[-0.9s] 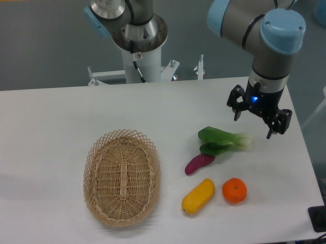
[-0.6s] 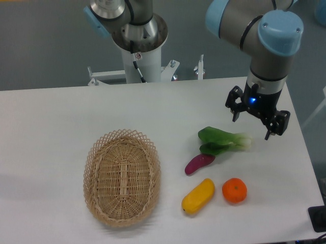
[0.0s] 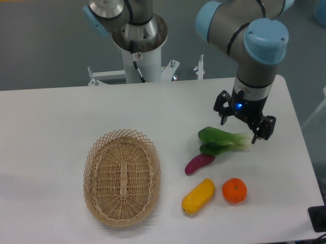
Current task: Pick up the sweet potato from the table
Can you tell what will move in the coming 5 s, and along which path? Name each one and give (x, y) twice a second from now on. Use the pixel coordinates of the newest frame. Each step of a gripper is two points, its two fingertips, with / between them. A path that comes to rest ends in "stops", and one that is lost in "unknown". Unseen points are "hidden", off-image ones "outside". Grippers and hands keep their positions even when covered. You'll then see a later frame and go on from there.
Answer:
purple sweet potato: (199, 164) (199, 164) (199, 164) (199, 164) (199, 164) (199, 164) (199, 164) (199, 162) (201, 161) (209, 159) (224, 148)
gripper: (253, 140)/(225, 123) (227, 146)/(200, 129) (207, 157)/(184, 142) (212, 164)/(190, 150) (207, 166)/(186, 151) (205, 165)/(184, 150) (204, 167)/(185, 151) (200, 165)/(191, 157) (200, 164)/(193, 158) (208, 164)/(200, 159) (226, 151)/(217, 145)

